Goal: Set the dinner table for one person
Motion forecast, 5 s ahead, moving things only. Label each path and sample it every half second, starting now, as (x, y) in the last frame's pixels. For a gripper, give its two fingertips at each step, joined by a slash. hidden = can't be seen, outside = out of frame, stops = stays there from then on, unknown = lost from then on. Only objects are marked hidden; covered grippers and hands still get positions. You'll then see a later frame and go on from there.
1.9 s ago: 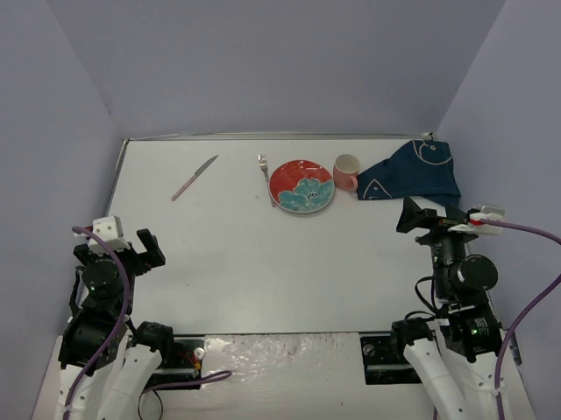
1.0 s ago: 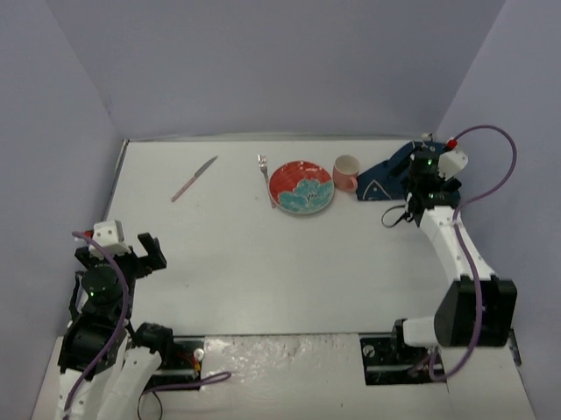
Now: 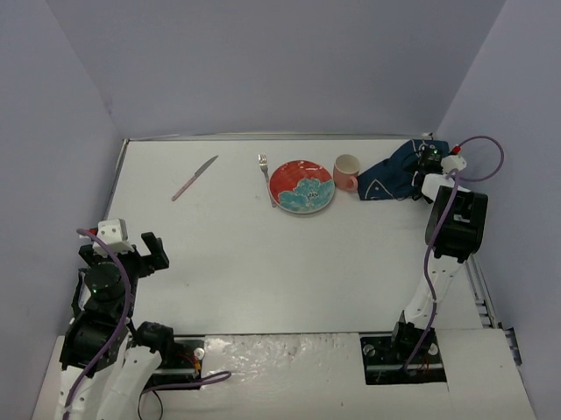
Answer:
blue fish-print placemat: (414, 173) (408, 173) (380, 135) (261, 199) (227, 267) (223, 276) (223, 276) (223, 276) (222, 277) (220, 279) (216, 282)
left gripper: (89, 241)/(146, 234) (89, 241)/(146, 234) (91, 241)/(148, 234) (81, 229)/(139, 221) (102, 224)/(157, 218) (173, 212)/(220, 210) (227, 212)/(266, 217) (240, 215)/(269, 222) (240, 218)/(259, 225) (232, 222)/(241, 226) (215, 231)/(219, 233)
right gripper: (418, 166)/(427, 170) (416, 161)/(422, 163) (393, 121)/(398, 122) (276, 181)/(278, 175) (280, 255)/(283, 220) (293, 254)/(294, 218) (309, 251)/(316, 215) (310, 253)/(319, 218) (302, 251)/(311, 216) (286, 244)/(294, 210) (258, 245)/(262, 213)

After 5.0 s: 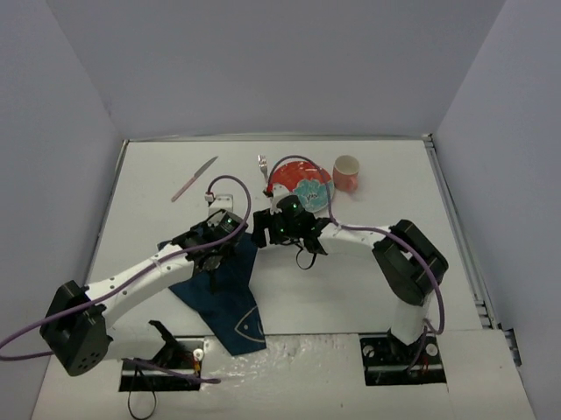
blue fish-print placemat: (216, 282) (216, 280) (215, 280) (232, 260) (230, 255) (213, 250) (200, 253) (194, 258) (193, 260) (192, 260) (186, 259)
left gripper: (215, 231)/(219, 233) (194, 229)/(199, 231) (188, 233)/(192, 234) (174, 213)/(178, 215) (164, 209)/(169, 210) (149, 190)/(154, 191) (147, 191)/(151, 193) (114, 175)/(145, 168) (115, 202)/(151, 191) (136, 220)/(165, 211) (142, 218)/(167, 210)
right gripper: (258, 245)/(262, 213) (243, 245)/(240, 222) (240, 234)/(239, 227) (282, 212)/(281, 207) (305, 227)/(304, 222) (291, 258)/(289, 253) (268, 274)/(267, 269) (264, 273)/(256, 248) (262, 268)/(250, 237) (255, 271)/(245, 249) (244, 289)/(232, 269)

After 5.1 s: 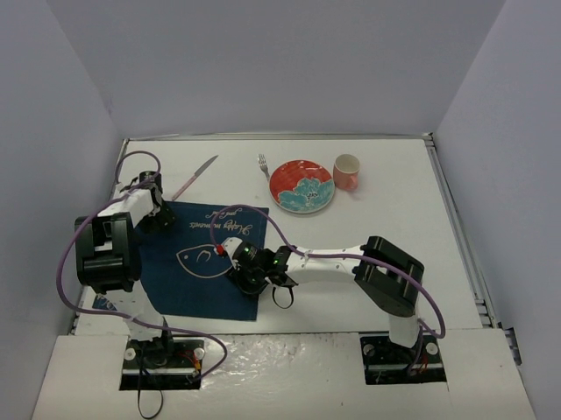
blue fish-print placemat: (185, 259) (182, 263) (180, 267) (181, 269) stops
left gripper: (142, 217)/(167, 210) (137, 223)/(163, 216) (134, 227)/(161, 220) (117, 210)/(149, 200) (98, 192)/(144, 177) (126, 200)/(178, 197) (203, 206)/(250, 206) (234, 208)/(276, 209) (238, 212)/(278, 214) (238, 215)/(277, 217) (238, 219)/(279, 220)
right gripper: (243, 292)/(230, 272) (243, 292)/(229, 272) (243, 292)/(228, 273) (246, 283)/(232, 255) (285, 242)/(291, 208) (316, 229)/(336, 200) (322, 226)/(344, 199) (325, 226)/(349, 199) stops

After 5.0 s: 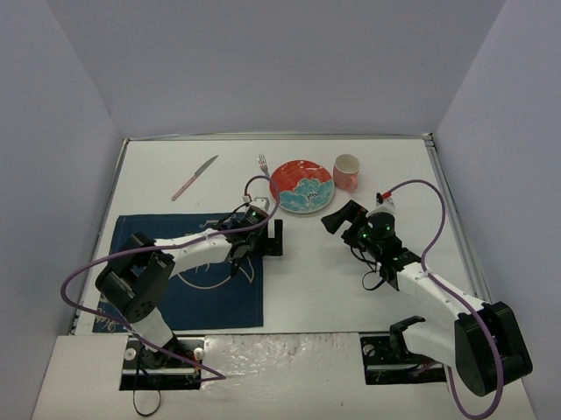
red and teal plate: (302, 186) (302, 186) (302, 186) (302, 186) (302, 186) (302, 186) (301, 186) (310, 202) (293, 212) (224, 241) (180, 268)
left gripper: (238, 219)/(279, 220) (238, 221)/(279, 223) (223, 181)/(272, 182) (127, 189)/(180, 183) (109, 197)/(163, 189) (107, 198)/(161, 190) (106, 198)/(160, 189) (105, 198)/(159, 189) (104, 198)/(159, 190) (90, 206)/(146, 197) (83, 211)/(139, 200)
right gripper: (326, 230)/(352, 202) (325, 230)/(350, 202) (320, 227)/(343, 201) (314, 207)/(326, 192) (312, 202)/(312, 188) (314, 205)/(311, 191) (314, 207)/(313, 202) (324, 221)/(323, 216) (314, 226)/(313, 221) (249, 244)/(248, 240) (206, 262)/(205, 258)

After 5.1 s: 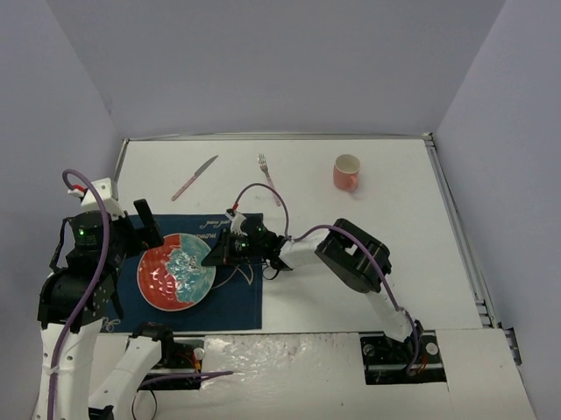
left gripper: (83, 211)/(139, 200) (82, 212)/(139, 201) (83, 212)/(139, 202) (84, 213)/(140, 202) (85, 213)/(141, 202) (90, 213)/(146, 203) (104, 207)/(159, 199) (124, 200)/(174, 193) (159, 177)/(201, 171) (220, 160)/(258, 159) (254, 171)/(286, 171)
right gripper: (202, 266)/(202, 262) (201, 267)/(200, 263) (202, 269)/(199, 264) (203, 270)/(197, 264) (206, 266)/(200, 255) (219, 251)/(220, 221) (282, 213)/(287, 179) (333, 198)/(339, 164) (337, 202)/(344, 168) (343, 211)/(354, 177) (345, 221)/(357, 187)

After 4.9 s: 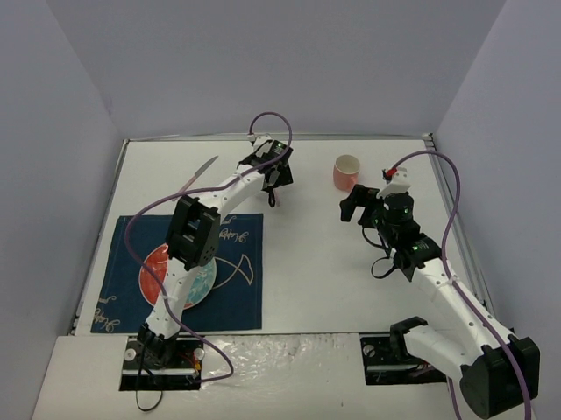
pink-handled fork: (269, 180) (269, 180) (267, 181) (262, 183) (203, 182) (140, 215) (124, 240) (125, 249) (125, 253) stops
left gripper: (254, 171)/(287, 171) (255, 173)/(283, 173) (258, 173)/(272, 173) (258, 172)/(265, 172) (201, 168)/(206, 168) (138, 197)/(143, 197) (123, 222)/(128, 222) (125, 233)/(131, 234) (125, 236)/(131, 237) stops
right gripper: (345, 220)/(357, 186) (345, 226)/(357, 192) (345, 226)/(357, 192) (345, 227)/(358, 192) (345, 229)/(358, 194) (336, 237)/(348, 202) (329, 252)/(341, 217) (329, 256)/(341, 221) (324, 257)/(336, 222) stops

